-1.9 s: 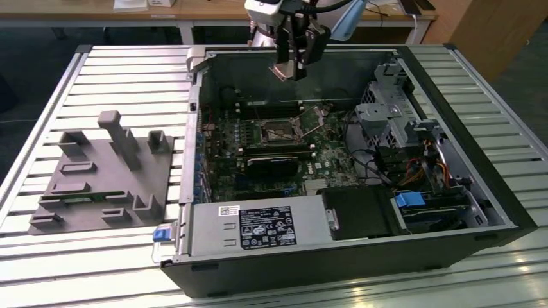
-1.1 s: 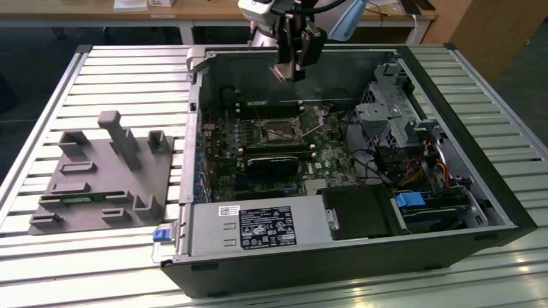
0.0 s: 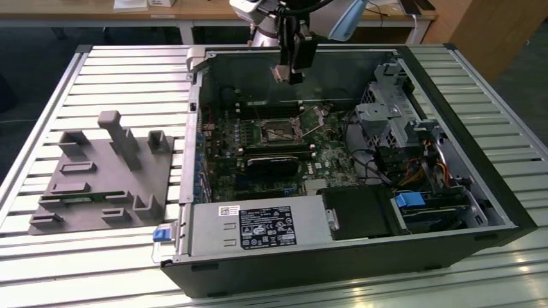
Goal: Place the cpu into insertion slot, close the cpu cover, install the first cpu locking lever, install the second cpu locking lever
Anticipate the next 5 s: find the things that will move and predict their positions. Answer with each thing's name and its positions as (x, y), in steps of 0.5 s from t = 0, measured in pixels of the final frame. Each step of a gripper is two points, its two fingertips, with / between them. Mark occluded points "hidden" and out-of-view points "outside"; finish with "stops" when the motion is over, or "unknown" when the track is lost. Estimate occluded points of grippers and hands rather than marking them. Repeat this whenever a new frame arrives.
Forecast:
silver CPU chip: (287, 74) (287, 75) (287, 76) (288, 77) (288, 78) (288, 79) (288, 81) (288, 82) stops
gripper: (293, 92)/(286, 76) (292, 93)/(287, 77) (291, 94)/(287, 78) (291, 96)/(288, 79) (292, 97)/(288, 81) (292, 98)/(288, 82) (291, 99)/(287, 83) (291, 100)/(287, 85) stops

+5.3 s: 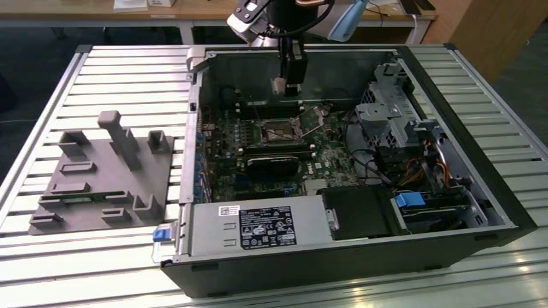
silver CPU chip: (287, 86) (287, 87) (287, 88) (286, 89) (286, 90) (286, 91) (286, 92) (286, 93) stops

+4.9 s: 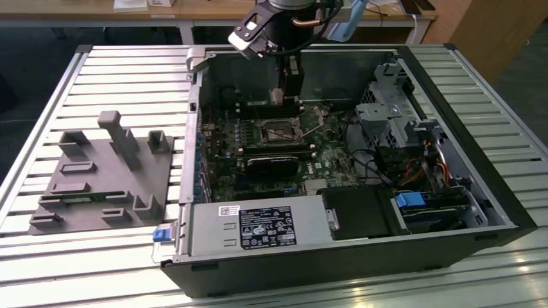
silver CPU chip: (286, 97) (286, 98) (285, 100) (285, 101) (285, 102) (285, 103) (285, 105) stops
gripper: (287, 113)/(284, 98) (287, 114)/(284, 99) (287, 116)/(283, 100) (286, 117)/(283, 101) (286, 118)/(283, 103) (286, 119)/(283, 104) (286, 120)/(283, 105) stops

